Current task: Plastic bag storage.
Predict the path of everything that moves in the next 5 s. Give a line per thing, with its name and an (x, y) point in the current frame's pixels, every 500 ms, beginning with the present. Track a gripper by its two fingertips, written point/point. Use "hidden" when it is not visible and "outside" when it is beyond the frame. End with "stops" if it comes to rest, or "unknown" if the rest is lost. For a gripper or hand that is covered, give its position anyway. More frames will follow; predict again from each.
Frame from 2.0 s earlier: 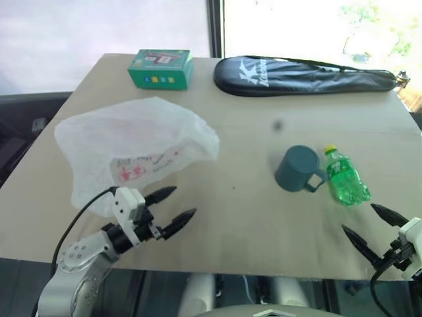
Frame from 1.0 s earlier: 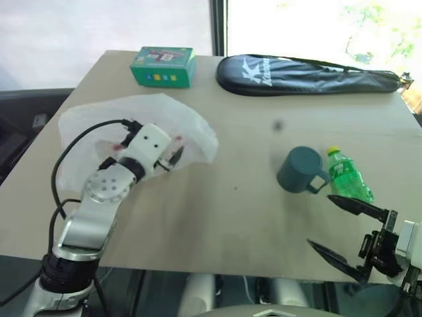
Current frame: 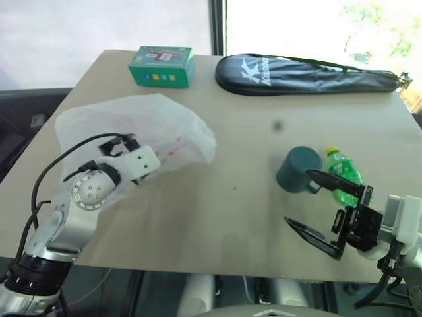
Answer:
white plastic bag: (129, 141) (137, 135) (170, 137) (183, 137) (181, 137) (176, 134) (176, 131) (175, 130) (180, 126) (181, 120) (181, 120)
dark teal mug: (299, 169) (299, 169) (299, 169) (280, 164) (209, 144) (192, 133) (185, 136) (181, 137) hidden hidden hidden
green soda bottle: (345, 177) (345, 177) (345, 177) (345, 177) (342, 174) (342, 173) (344, 174) (344, 174) hidden (343, 174) (272, 161)
left gripper: (135, 140)/(156, 165) (160, 128)/(168, 133) (188, 104)/(190, 106) (200, 94)/(202, 96) (212, 91)/(214, 93) (213, 101)/(216, 103) (199, 123)/(204, 126) (188, 117)/(200, 128) (184, 92)/(199, 108) (196, 81)/(199, 85) (195, 83)/(198, 87)
right gripper: (284, 216)/(305, 170) (280, 212)/(302, 173) (305, 186)/(332, 168) (295, 174)/(300, 168) (226, 149)/(230, 143) (210, 136)/(218, 129) (217, 138)/(235, 126) (257, 155)/(282, 136) (304, 174)/(328, 154) (329, 180)/(342, 161) (260, 173)/(273, 154)

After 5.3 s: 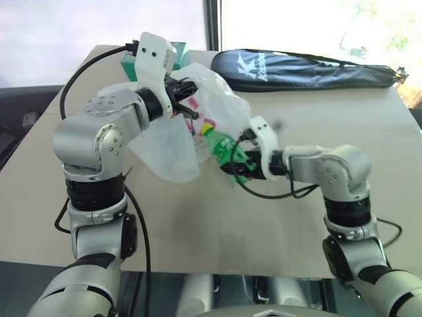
white plastic bag: (181, 120) (172, 119) (172, 121) (172, 122) (169, 122) (166, 123) (164, 124) (165, 124) (165, 96) (168, 48) (205, 57)
green soda bottle: (229, 154) (199, 134) (192, 132) (192, 133) (191, 133) (190, 133) (189, 134) (190, 135) (193, 118) (206, 86) (243, 96)
left gripper: (194, 84)/(198, 88) (195, 98)/(198, 101) (193, 102)/(196, 104) (192, 100)/(195, 102) (183, 124)/(192, 127) (172, 154)/(188, 160) (161, 178)/(182, 188) (180, 183)/(189, 185) (136, 106)/(140, 105) (63, 0)/(67, 0) (110, 0)/(114, 1)
right gripper: (220, 168)/(232, 151) (190, 142)/(203, 124) (213, 147)/(230, 123) (228, 126)/(245, 111) (235, 115)/(248, 106) (242, 109)/(250, 105) (247, 106)/(251, 105) (249, 107)/(253, 105) (246, 69)/(249, 67) (257, 0)/(260, 0) (291, 0)/(295, 0)

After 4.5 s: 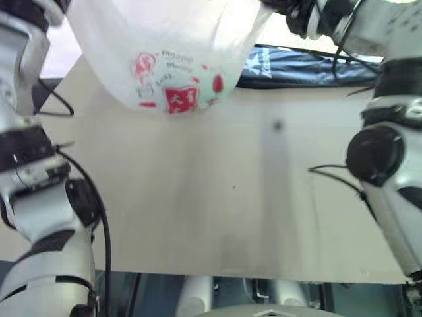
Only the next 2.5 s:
white plastic bag: (168, 48) (205, 57) (243, 66) (248, 130) (245, 144) (244, 147)
green soda bottle: (206, 86) (243, 96) (280, 107) (271, 143) (270, 155) (270, 158)
left gripper: (63, 0)/(67, 0) (110, 0)/(114, 1) (157, 0)/(161, 1) (177, 100)/(180, 102) (164, 149)/(191, 156) (145, 177)/(171, 191)
right gripper: (257, 0)/(260, 0) (291, 0)/(295, 0) (326, 1)/(329, 0) (315, 135)/(318, 133) (313, 185)/(335, 168) (332, 213)/(363, 191)

